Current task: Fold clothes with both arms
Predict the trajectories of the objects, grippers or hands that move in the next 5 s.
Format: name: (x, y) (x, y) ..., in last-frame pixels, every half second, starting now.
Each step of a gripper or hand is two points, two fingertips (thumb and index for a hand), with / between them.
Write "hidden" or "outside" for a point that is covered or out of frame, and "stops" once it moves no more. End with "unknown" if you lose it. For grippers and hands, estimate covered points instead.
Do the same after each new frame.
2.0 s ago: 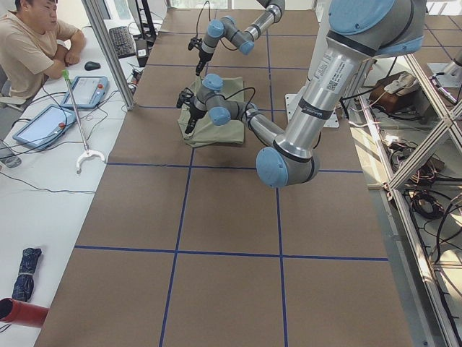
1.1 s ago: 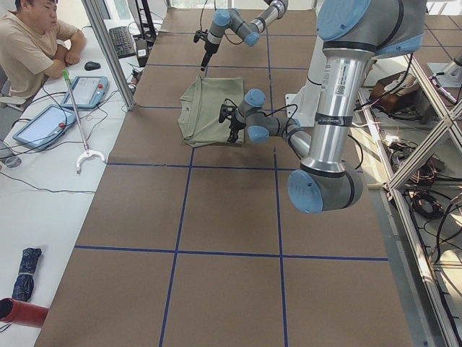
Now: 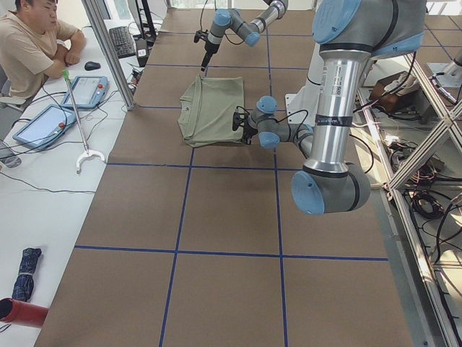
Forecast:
olive green shirt: (213, 112) (205, 118) (196, 124) (189, 130) (185, 133) (181, 135) (178, 137) (178, 137) (178, 137) (198, 124) (210, 117)
robot's left gripper: (242, 141)/(242, 141) (224, 145)/(224, 144) (177, 158)/(177, 158) (138, 158)/(138, 158) (141, 154)/(147, 147) (156, 151)/(165, 138) (161, 151)/(169, 138) stops
robot's right gripper: (203, 71)/(207, 64) (204, 72)/(208, 64) (204, 73)/(208, 65) (205, 74)/(209, 66) (203, 81)/(209, 74) (198, 100)/(206, 95) (204, 107)/(211, 103) (208, 109)/(212, 105) (211, 106)/(211, 106) (229, 92)/(230, 92) (251, 87)/(251, 87)

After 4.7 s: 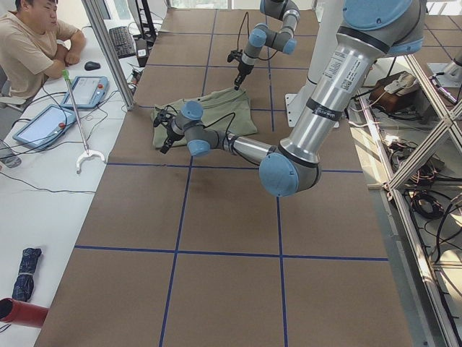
olive green shirt: (207, 118) (212, 116) (216, 113) stops
robot's left gripper: (163, 151)/(171, 138) (163, 150)/(171, 137) (163, 149)/(172, 136) (167, 150)/(176, 136) (168, 150)/(176, 137) (168, 150)/(177, 137) (169, 150)/(177, 137) (170, 150)/(178, 136) (171, 150)/(179, 136) stops
robot's right gripper: (242, 88)/(242, 88) (254, 88)/(254, 87) (252, 91)/(254, 84) (256, 98)/(254, 88) (257, 100)/(255, 93) (257, 99)/(256, 95) (256, 95)/(256, 95) (254, 88)/(254, 88) (259, 89)/(259, 87) (249, 89)/(249, 80) (226, 94)/(228, 83)

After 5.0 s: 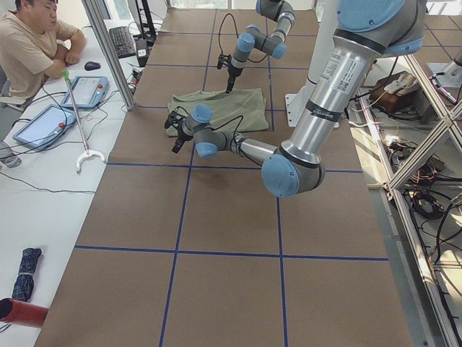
human hand on the left: (64, 49)/(68, 53) (64, 49)/(68, 53) (64, 49)/(68, 53) (64, 49)/(68, 53) (64, 49)/(68, 52) (64, 48)/(68, 51) (62, 45)/(67, 48) (60, 41)/(65, 45) (59, 40)/(65, 44) (59, 39)/(65, 43) (61, 30)/(69, 35)
human hand on the right: (66, 58)/(68, 65) (66, 58)/(68, 65) (66, 58)/(68, 65) (66, 58)/(68, 65) (66, 58)/(68, 65) (66, 58)/(68, 65) (66, 58)/(68, 65) (66, 58)/(68, 65) (66, 58)/(68, 65) (66, 56)/(67, 63) (64, 44)/(64, 50)
robot's left gripper: (174, 150)/(182, 136) (175, 151)/(183, 137) (176, 151)/(183, 137) (177, 147)/(185, 133) (202, 132)/(207, 117) (246, 122)/(246, 106) (262, 126)/(258, 113) (265, 129)/(261, 118) (268, 131)/(264, 119) stops
robot's right gripper: (226, 94)/(228, 83) (219, 97)/(221, 86) (212, 91)/(213, 79) (205, 80)/(206, 68) (214, 75)/(216, 66) (234, 71)/(238, 66) (246, 71)/(251, 69) stops

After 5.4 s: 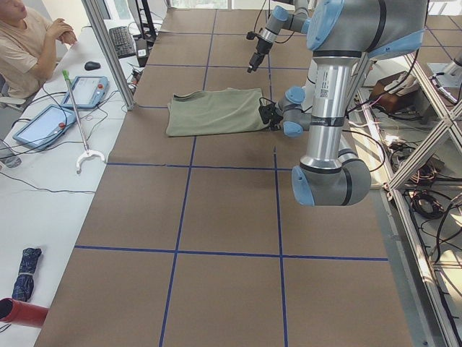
olive green shirt: (217, 113) (217, 113) (217, 113) (217, 113) (217, 113) (217, 113) (220, 111) (223, 108) (226, 109) (230, 110) (233, 111)
human hand on the left: (62, 21)/(71, 28) (52, 18)/(61, 23) (44, 17)/(52, 21) (38, 19)/(45, 22) (33, 20)/(40, 23) (31, 23)/(42, 25) (31, 22)/(41, 24) (31, 21)/(39, 23) stops
human hand on the right: (61, 33)/(61, 39) (53, 29)/(53, 36) (47, 27)/(48, 34) (43, 27)/(44, 34) (40, 27)/(40, 33) stops
robot's left gripper: (267, 127)/(265, 121) (266, 123)/(266, 123) (266, 122)/(266, 122) (266, 122)/(266, 122) (266, 122)/(266, 122) (266, 122)/(266, 121) (266, 121)/(266, 120) (271, 107)/(270, 107) (281, 82)/(281, 82) (259, 89)/(259, 89) (232, 100)/(232, 99)
robot's right gripper: (249, 74)/(254, 72) (251, 79)/(257, 77) (253, 92)/(260, 89) (253, 96)/(260, 92) (253, 97)/(259, 93) (252, 98)/(258, 94) (253, 97)/(254, 96) (256, 81)/(256, 80) (266, 63)/(266, 63) (251, 72)/(252, 71) (235, 80)/(236, 79)

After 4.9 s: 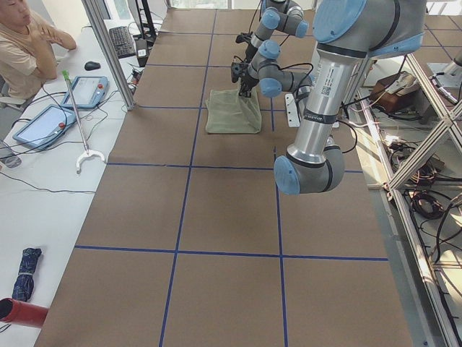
human hand on the left: (30, 20)/(37, 22) (30, 20)/(37, 22) (30, 20)/(37, 22) (30, 20)/(37, 22) (30, 20)/(37, 22) (30, 20)/(37, 22) (30, 20)/(37, 22) (30, 20)/(37, 22) (30, 20)/(37, 22) (31, 20)/(39, 20) (33, 20)/(43, 15)
robot's left gripper: (237, 97)/(237, 96) (222, 110)/(222, 109) (218, 117)/(218, 116) (217, 119)/(217, 118) (215, 120)/(217, 111) (215, 121)/(218, 106) (215, 120)/(218, 106) (215, 121)/(218, 107) (215, 120)/(218, 106) (216, 122)/(219, 108) (215, 126)/(216, 114)
robot's right gripper: (239, 78)/(239, 77) (229, 85)/(230, 84) (224, 88)/(225, 88) (218, 92)/(219, 92) (215, 91)/(219, 87) (224, 95)/(230, 88) (230, 103)/(234, 93) (212, 98)/(217, 87) (195, 87)/(199, 76) (197, 90)/(202, 81) (199, 91)/(204, 82)

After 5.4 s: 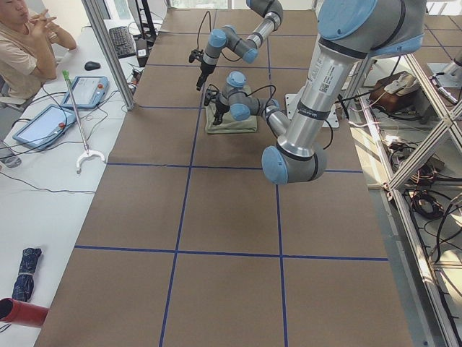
human hand on the right: (40, 22)/(45, 25) (39, 20)/(41, 23) (38, 18)/(38, 22) (37, 17)/(35, 21) (37, 17)/(35, 21) (38, 17)/(35, 20) stops
robot's left gripper: (215, 125)/(216, 116) (219, 122)/(220, 117) (216, 120)/(216, 120) (208, 123)/(208, 123) (206, 122)/(208, 115) (196, 132)/(205, 120) (185, 175)/(201, 161) (205, 219)/(215, 198) (211, 236)/(220, 213) (216, 244)/(224, 219) (220, 247)/(227, 222)
robot's right gripper: (199, 91)/(204, 82) (199, 91)/(205, 82) (199, 91)/(205, 82) (199, 91)/(205, 82) (199, 88)/(204, 80) (199, 60)/(200, 51) (212, 24)/(211, 17) (234, 12)/(233, 6) (237, 1)/outside (241, 0)/outside (241, 1)/outside

